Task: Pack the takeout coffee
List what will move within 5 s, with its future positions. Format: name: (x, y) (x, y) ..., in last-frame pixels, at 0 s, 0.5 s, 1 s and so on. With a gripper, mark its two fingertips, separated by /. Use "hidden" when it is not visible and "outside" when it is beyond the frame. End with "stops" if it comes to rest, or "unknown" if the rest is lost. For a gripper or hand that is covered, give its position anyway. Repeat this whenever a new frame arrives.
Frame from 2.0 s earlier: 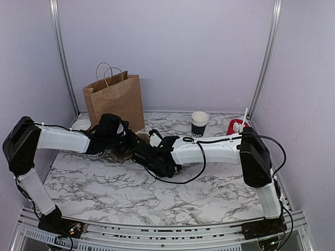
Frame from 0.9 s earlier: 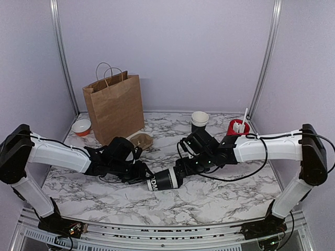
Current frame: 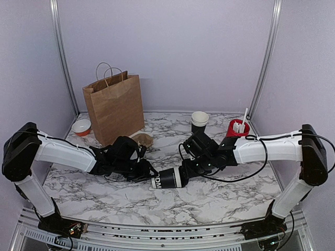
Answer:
black lidded coffee cup: (170, 178) (170, 171) (167, 161) (167, 157) (170, 157) (181, 162) (193, 166) (193, 161) (192, 158) stops
robot's left gripper: (152, 177)/(158, 175) (153, 176)/(159, 174) (156, 175)/(162, 173) (155, 172)/(160, 170) (154, 165)/(159, 163) (160, 169)/(165, 166) (161, 170)/(165, 167) (160, 172)/(165, 169) (167, 164)/(171, 161) (167, 164)/(172, 161) (171, 162)/(177, 160)
robot's right gripper: (182, 172)/(190, 171) (183, 161)/(188, 160) (175, 144)/(180, 142) (179, 147)/(183, 145) (180, 147)/(185, 144) (179, 156)/(184, 151) (168, 160)/(175, 153) (200, 150)/(215, 147) (202, 143)/(215, 143) (200, 142)/(212, 142) (199, 140)/(213, 140)

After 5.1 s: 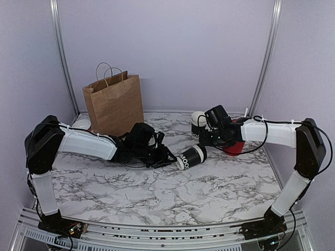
black lidded coffee cup: (192, 157) (192, 157) (191, 155) (188, 152) (183, 152) hidden hidden hidden hidden hidden hidden
robot's left gripper: (171, 163)/(176, 161) (173, 164)/(178, 162) (173, 166)/(178, 163) (173, 166)/(178, 163) (172, 165)/(177, 163) (171, 164)/(175, 161) (169, 164)/(173, 160) (175, 154)/(178, 149) (179, 158)/(182, 153) (178, 161)/(181, 157) (177, 163)/(180, 158)
robot's right gripper: (199, 140)/(212, 140) (201, 147)/(212, 146) (201, 152)/(207, 151) (200, 144)/(203, 143) (196, 138)/(199, 137) (203, 131)/(204, 130) (202, 132)/(204, 130) (200, 131)/(202, 130) (195, 136)/(198, 135) (189, 145)/(193, 143) (184, 153)/(191, 149)

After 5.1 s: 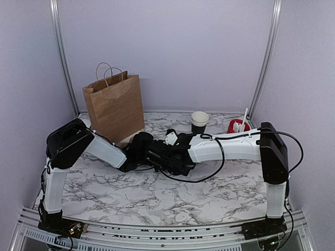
robot's left gripper: (177, 163)/(180, 159) (176, 162)/(178, 158) (173, 163)/(175, 159) (167, 156)/(170, 152) (168, 144)/(173, 140) (168, 147)/(173, 144) (171, 132)/(173, 130) (174, 134)/(175, 133) (176, 144)/(177, 144) (173, 132)/(174, 132) (175, 143)/(176, 142)
robot's right gripper: (183, 154)/(191, 150) (175, 156)/(189, 149) (167, 154)/(186, 145) (180, 126)/(191, 124) (182, 136)/(190, 135) (182, 140)/(190, 138) (180, 141)/(187, 140) (180, 142)/(186, 141) stops

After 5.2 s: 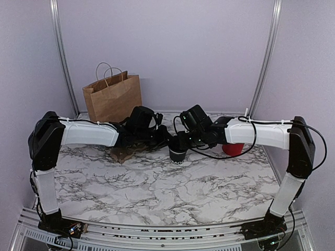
robot's left gripper: (174, 141)/(175, 140) (179, 124)/(179, 123) (178, 133)/(178, 132) (180, 128)/(181, 127) (180, 127)/(180, 126) (182, 138)/(183, 137) (183, 138)/(183, 137) (183, 134)/(184, 133) (187, 119)/(188, 117) (186, 138)/(187, 136) (184, 128)/(185, 126)
robot's right gripper: (178, 143)/(185, 142) (178, 143)/(184, 142) (178, 143)/(184, 142) (178, 144)/(185, 143) (178, 144)/(184, 144) (178, 144)/(184, 144) (180, 143)/(187, 142) (185, 133)/(192, 134) (186, 139)/(192, 139) (185, 145)/(190, 145) (188, 145)/(193, 145)

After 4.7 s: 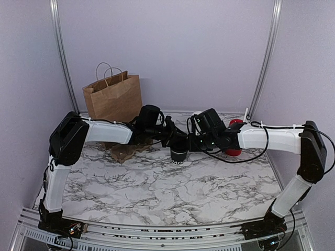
robot's left gripper: (186, 137)/(187, 136) (173, 118)/(174, 117) (159, 133)/(160, 132) (155, 153)/(157, 151) (156, 158)/(158, 157) (158, 160)/(159, 159) (158, 160)/(160, 159) (159, 160)/(160, 159) (158, 160)/(160, 159) (158, 160)/(160, 159) (160, 156)/(161, 155)
robot's right gripper: (186, 145)/(191, 145) (190, 142)/(195, 142) (189, 138)/(197, 139) (182, 134)/(195, 135) (179, 135)/(194, 135) (177, 137)/(192, 137) (176, 140)/(191, 140) (171, 143)/(186, 143) (166, 148)/(182, 147) (173, 143)/(188, 142) (171, 134)/(184, 135)

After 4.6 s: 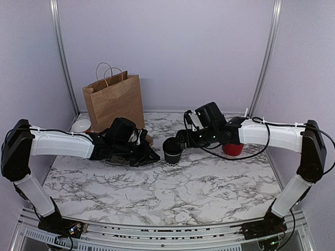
black lidded coffee cup: (173, 151) (173, 151) (173, 151) (170, 152) (164, 156) (159, 160) (156, 158) (154, 156) stops
robot's left gripper: (158, 160)/(160, 159) (160, 156)/(161, 155) (157, 156)/(158, 155) (152, 157)/(153, 157) (150, 157)/(151, 156) (150, 156)/(151, 155) (144, 154)/(145, 153) (128, 154)/(129, 153) (125, 152)/(127, 151) (125, 151)/(126, 150) (124, 154)/(125, 153)
robot's right gripper: (174, 142)/(189, 142) (171, 134)/(183, 135) (169, 140)/(181, 141) (165, 144)/(178, 145) (160, 148)/(173, 149) (163, 143)/(177, 144) (159, 144)/(173, 143) (137, 149)/(151, 144) (138, 152)/(149, 147) (138, 154)/(148, 149) (141, 156)/(148, 152)

